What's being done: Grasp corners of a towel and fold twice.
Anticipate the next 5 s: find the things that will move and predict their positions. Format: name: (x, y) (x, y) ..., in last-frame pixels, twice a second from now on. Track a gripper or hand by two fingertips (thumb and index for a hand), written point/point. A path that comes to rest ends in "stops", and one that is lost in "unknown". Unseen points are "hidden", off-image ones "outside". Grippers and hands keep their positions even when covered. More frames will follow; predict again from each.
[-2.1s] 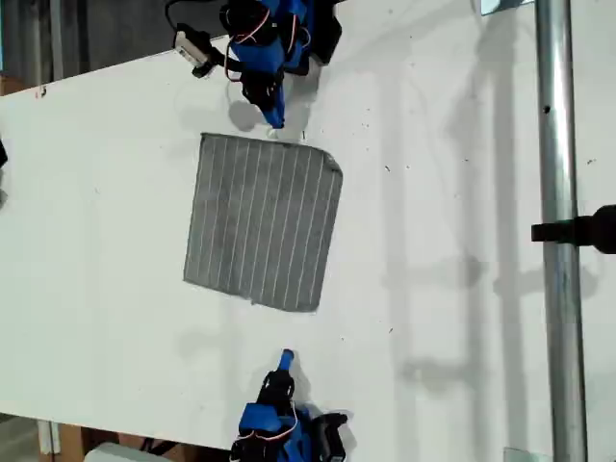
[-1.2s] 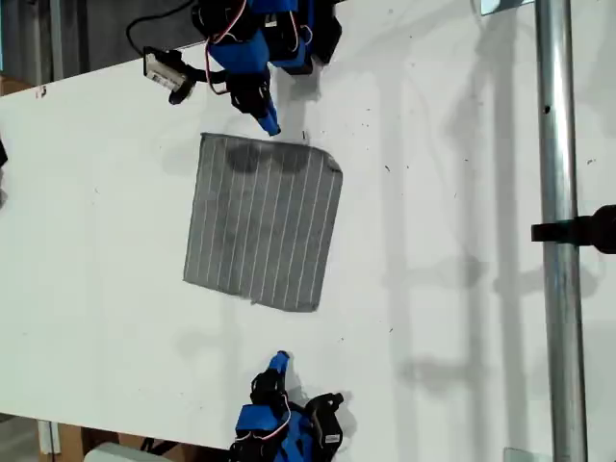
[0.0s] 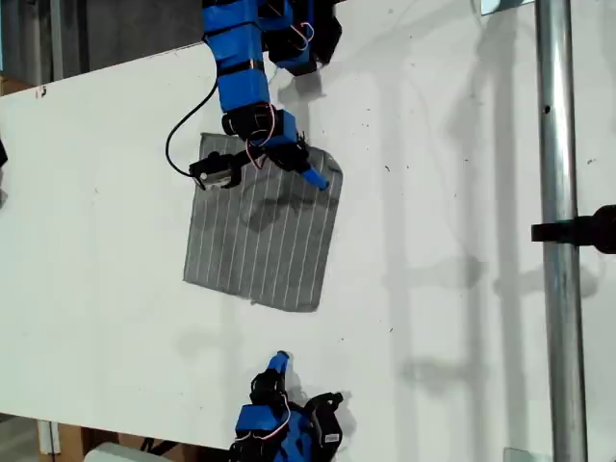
gray striped towel: (262, 222) (262, 222) (259, 219) (258, 218) (258, 218) (258, 218) (256, 217) (256, 216) (285, 215) (273, 211) (262, 209)
robot's left gripper: (283, 349)/(283, 349) (283, 349)/(283, 350) (283, 350)/(283, 350) (266, 345)/(266, 345) (274, 302)/(264, 310) (285, 299)/(260, 317) (301, 293)/(280, 309) (299, 292)/(297, 294) (314, 303)/(311, 305) (280, 289)/(278, 290) (217, 273)/(217, 273)
robot's right gripper: (305, 154)/(290, 124) (317, 159)/(305, 134) (318, 162)/(317, 161) (317, 162)/(317, 161) (317, 163)/(317, 162) (317, 163)/(317, 162) (318, 163)/(318, 163) (318, 165)/(318, 164) (354, 170)/(353, 170) (310, 142)/(310, 142) (274, 112)/(274, 111)

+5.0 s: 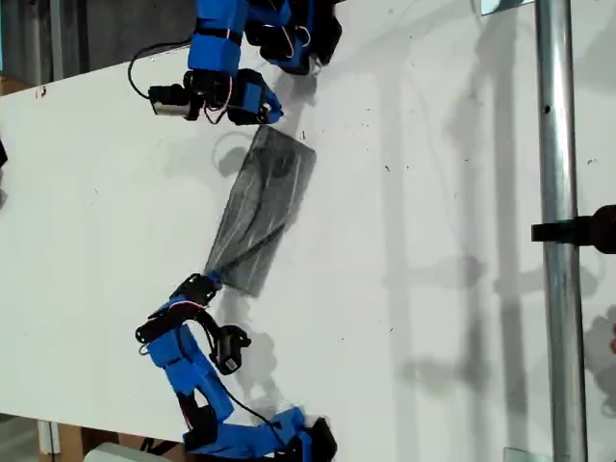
gray striped towel: (262, 209) (248, 215) stops
robot's left gripper: (217, 273)/(217, 273) (198, 268)/(197, 268) (228, 279)/(219, 285) (227, 281)/(224, 283) (227, 281)/(225, 283) (227, 281)/(224, 283) (225, 282)/(222, 284) (226, 283)/(223, 285) (225, 283)/(223, 285) (225, 283)/(223, 285) (230, 289)/(228, 290)
robot's right gripper: (274, 112)/(274, 111) (245, 115)/(245, 114) (255, 137)/(255, 128) (246, 158)/(246, 138) (246, 172)/(241, 153) (260, 171)/(253, 154) (249, 168)/(241, 151) (246, 171)/(236, 155) (256, 171)/(254, 169) (258, 177)/(258, 176) (282, 184)/(281, 184)

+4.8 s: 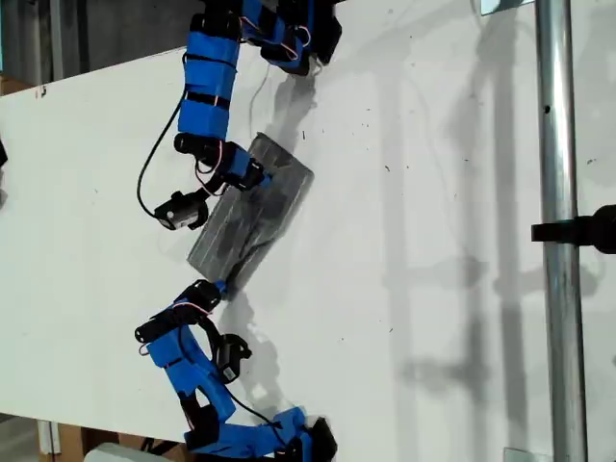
gray striped towel: (250, 214) (251, 213) (248, 211) (227, 195) (229, 195) (236, 203) (238, 206) stops
human hand: outside outside outside (611, 318)/(606, 308) (609, 319)/(597, 320) (610, 324)/(592, 330) (613, 328)/(591, 329) outside outside outside outside
robot's left gripper: (228, 287)/(226, 288) (227, 292)/(226, 292) (207, 278)/(207, 279) (184, 257)/(184, 258) (181, 255)/(181, 255) (200, 270)/(200, 270) (202, 287)/(197, 296) (180, 297)/(170, 321) (217, 299)/(200, 316) (281, 322)/(266, 330) (286, 338)/(275, 345)
robot's right gripper: (267, 181)/(267, 181) (295, 188)/(294, 187) (259, 151)/(259, 150) (219, 129)/(219, 128) (222, 129)/(221, 129) (258, 147)/(258, 147) (268, 148)/(264, 132) (244, 119)/(247, 87) (267, 114)/(275, 87) (290, 126)/(304, 89) (280, 144)/(298, 111)

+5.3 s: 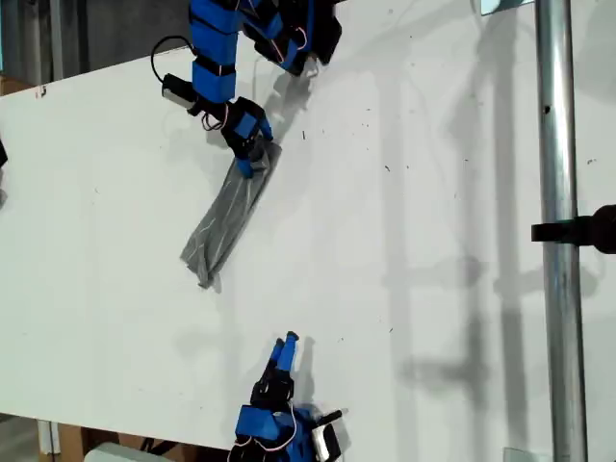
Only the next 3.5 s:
gray striped towel: (232, 210) (239, 191) (256, 178) (250, 192) (246, 202) stops
robot's left gripper: (287, 339)/(277, 344) (292, 338)/(281, 343) (293, 338)/(283, 343) (293, 338)/(284, 343) (293, 337)/(284, 343) (291, 337)/(286, 341) (302, 341)/(301, 347) (306, 350)/(303, 356)
robot's right gripper: (263, 143)/(277, 116) (261, 129)/(262, 128) (258, 131)/(258, 130) (228, 177)/(229, 175) (188, 199)/(194, 193) (200, 163)/(202, 161) (265, 121)/(265, 121) (283, 121)/(286, 115)

